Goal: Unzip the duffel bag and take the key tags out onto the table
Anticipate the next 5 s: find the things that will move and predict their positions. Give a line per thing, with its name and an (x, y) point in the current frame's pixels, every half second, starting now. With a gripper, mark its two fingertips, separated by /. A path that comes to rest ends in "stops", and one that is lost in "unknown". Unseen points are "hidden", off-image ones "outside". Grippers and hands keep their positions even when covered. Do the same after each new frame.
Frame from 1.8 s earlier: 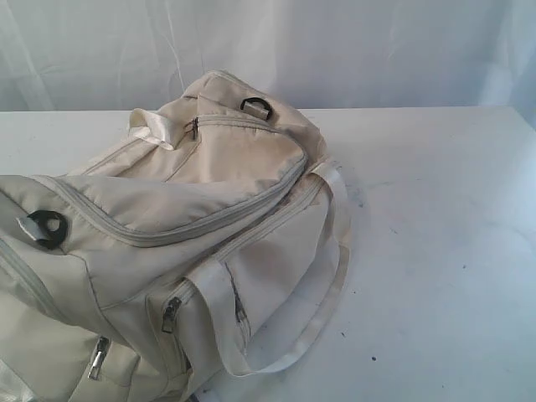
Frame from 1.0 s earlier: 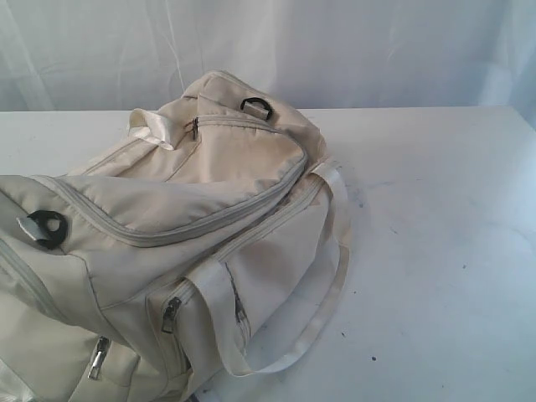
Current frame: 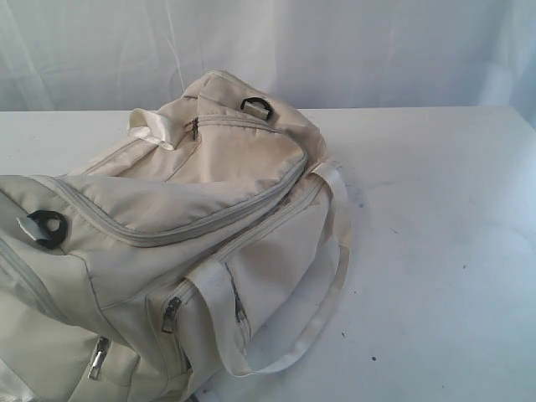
beige duffel bag: (159, 247) (159, 247) (159, 247) (159, 247) (159, 247) (159, 247) (159, 247) (159, 247) (160, 247) (164, 246) (174, 251)
robot's left gripper: outside outside outside outside outside outside outside (11, 258)/(14, 260) (15, 259)/(19, 261) (18, 251)/(21, 253) (22, 252)/(25, 253)
robot's right gripper: outside outside outside outside outside (511, 169)/(511, 169) (388, 133)/(388, 133) (325, 184)/(363, 167) (309, 195)/(342, 180) (331, 174)/(332, 174) (381, 203)/(382, 203)

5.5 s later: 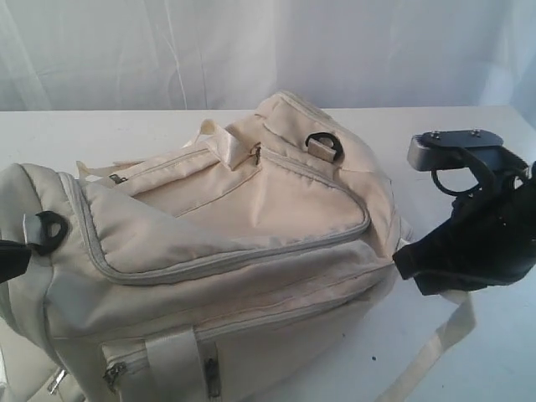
beige duffel bag: (196, 264) (194, 265) (194, 265) (208, 267) (247, 268) (269, 268) stops
robot's left gripper: (22, 254)/(25, 256) (23, 256)/(27, 258) (26, 258)/(29, 259) (27, 258)/(30, 260) (27, 258)/(30, 260) (27, 258)/(30, 260) (30, 269)/(33, 271) (28, 293)/(32, 295) (44, 176)/(47, 177) (174, 149)/(177, 148) (262, 164)/(265, 163)
robot's right gripper: (421, 286)/(421, 286) (370, 130)/(431, 119) (316, 126)/(365, 126) (343, 150)/(347, 151) (435, 161)/(440, 161) (464, 174)/(478, 176) (444, 119)/(492, 129) (517, 130)/(518, 130) (514, 259)/(514, 259) (504, 294)/(504, 294) (496, 296)/(497, 296)

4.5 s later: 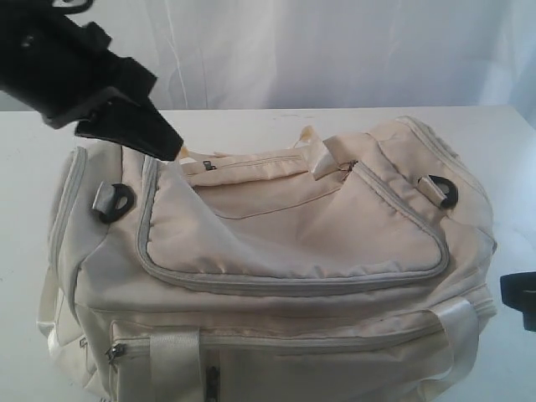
beige duffel bag: (268, 268) (268, 268) (268, 268) (268, 268) (272, 265) (277, 263) stops
robot's left gripper: (174, 149)/(177, 148) (262, 164)/(265, 163) (309, 169)/(353, 163) (311, 170)/(339, 163) (332, 130)/(335, 129) (343, 97)/(346, 97) stops
robot's right gripper: (504, 294)/(504, 294) (496, 296)/(497, 296) (488, 296)/(488, 296) (477, 301)/(477, 301) (477, 301)/(477, 301) (489, 242)/(489, 242) (403, 80)/(410, 82) (340, 103)/(376, 116) (347, 121)/(380, 132) (356, 117)/(373, 123) (370, 81)/(389, 86)

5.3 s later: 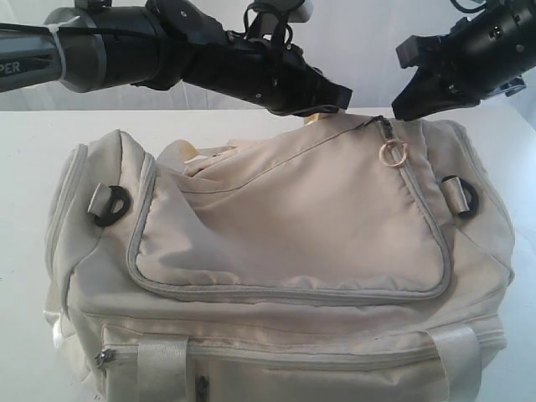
robot's left gripper: (341, 100)/(344, 100) (347, 102)/(350, 102) (352, 98)/(355, 98) (349, 99)/(353, 99) (345, 102)/(348, 102) (344, 101)/(347, 101) (341, 103)/(344, 103) (339, 96)/(342, 96) (339, 96)/(342, 96) (339, 96)/(342, 96) (317, 87)/(351, 90)
robot's right gripper: (391, 113)/(397, 114) (367, 150)/(378, 151) (341, 164)/(372, 173) (362, 176)/(363, 176) (394, 167)/(395, 167) (416, 210)/(417, 210) (449, 243)/(450, 243) (494, 293)/(495, 293) (469, 354)/(470, 354) (429, 389)/(430, 389) outside

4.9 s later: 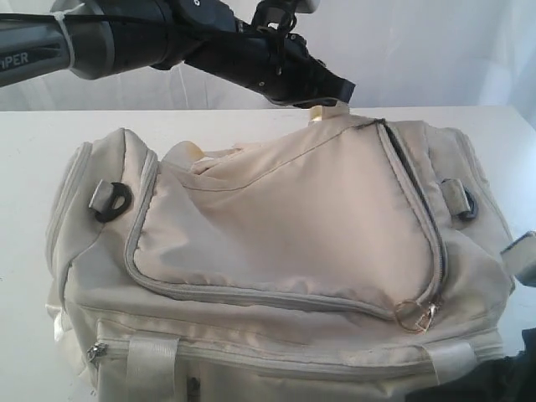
beige duffel bag: (279, 262) (279, 267) (279, 268) (279, 268) (277, 268) (270, 268) stops
robot's left gripper: (333, 94)/(344, 94) (290, 106)/(330, 121) (341, 205)/(366, 223) (375, 273)/(405, 313) (380, 258)/(417, 304) (378, 256)/(420, 307) (397, 260)/(438, 311) (415, 284)/(419, 290) (393, 299)/(397, 305) (312, 299)/(316, 305) (154, 290)/(157, 297)
robot's right gripper: outside (472, 236)/(533, 228) (434, 209)/(490, 208) (403, 226)/(453, 228) (400, 248)/(405, 248) (397, 215)/(398, 215) (388, 198)/(390, 199) (388, 201)/(390, 201) (388, 194)/(389, 194) (390, 193)/(392, 193) (393, 193)/(395, 193)

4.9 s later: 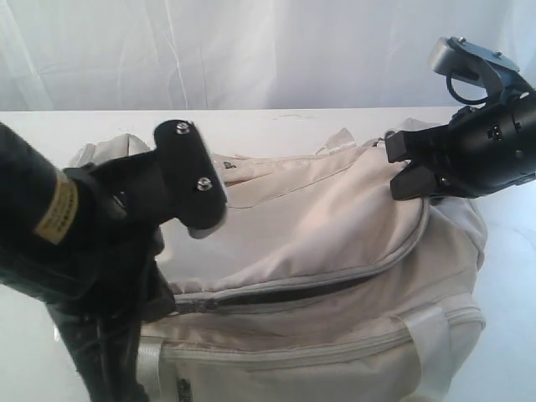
robot's left gripper: (173, 298)/(176, 304) (50, 252)/(53, 258) (52, 267)/(56, 273) (57, 261)/(61, 268) (59, 262)/(62, 268) (58, 262)/(62, 269) (58, 263)/(62, 269) (64, 214)/(69, 220) (87, 177)/(92, 181) (104, 138)/(109, 141) (136, 104)/(140, 107)
robot's right gripper: (393, 193)/(395, 193) (397, 193)/(398, 193) (383, 170)/(422, 164) (276, 229)/(301, 174) (179, 300)/(202, 235) (167, 307)/(186, 255) (185, 314)/(191, 298) (189, 310)/(191, 306) (190, 311)/(192, 307) (184, 322)/(185, 319) (188, 333)/(189, 330)

